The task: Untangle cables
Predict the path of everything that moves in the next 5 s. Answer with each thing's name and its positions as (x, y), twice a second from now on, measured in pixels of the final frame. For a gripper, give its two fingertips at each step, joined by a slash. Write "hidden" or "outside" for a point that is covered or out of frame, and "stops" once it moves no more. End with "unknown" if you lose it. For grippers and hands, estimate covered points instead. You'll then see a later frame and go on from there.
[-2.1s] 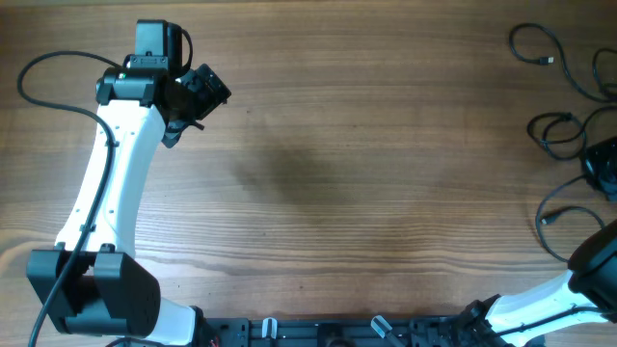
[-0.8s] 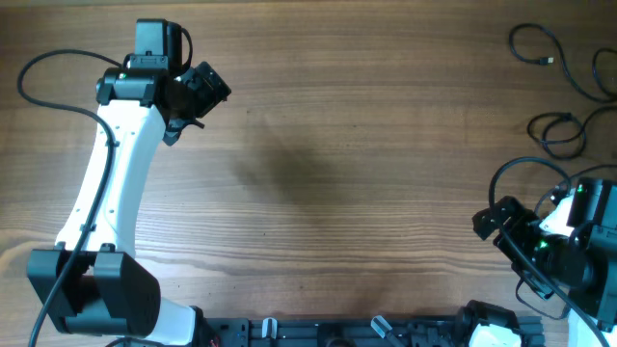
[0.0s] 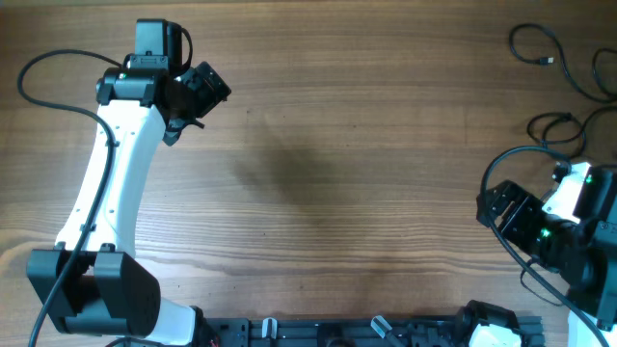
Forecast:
robot's left gripper: (182, 124)/(219, 92) (182, 125)/(219, 92) (182, 125)/(219, 92) (182, 125)/(219, 92) (182, 125)/(219, 92) (182, 125)/(219, 92) (182, 125)/(219, 92) (182, 125)/(219, 92) (182, 125)/(219, 92) (182, 125)/(219, 92) (176, 175)/(217, 144)
robot's right gripper: (480, 195)/(526, 226) (419, 195)/(468, 174) (430, 190)/(489, 168) (439, 178)/(498, 164) (435, 179)/(493, 166) (436, 182)/(490, 173) (440, 180)/(494, 174) stops

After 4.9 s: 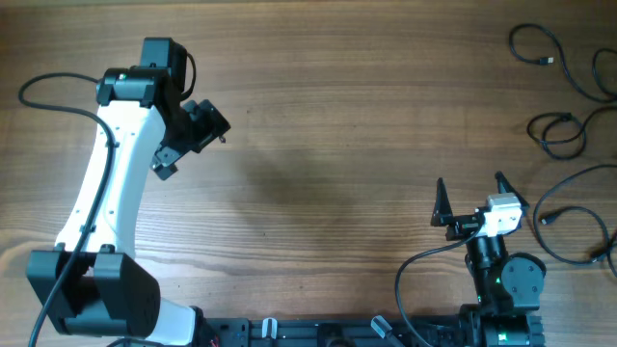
robot's left gripper: (178, 167)/(218, 135) (173, 194)/(214, 161) (201, 196)/(244, 185) (212, 196)/(253, 198) (210, 198)/(252, 205) (201, 182)/(246, 194) (192, 181)/(240, 193) (165, 185)/(213, 183) (158, 187)/(206, 182) stops

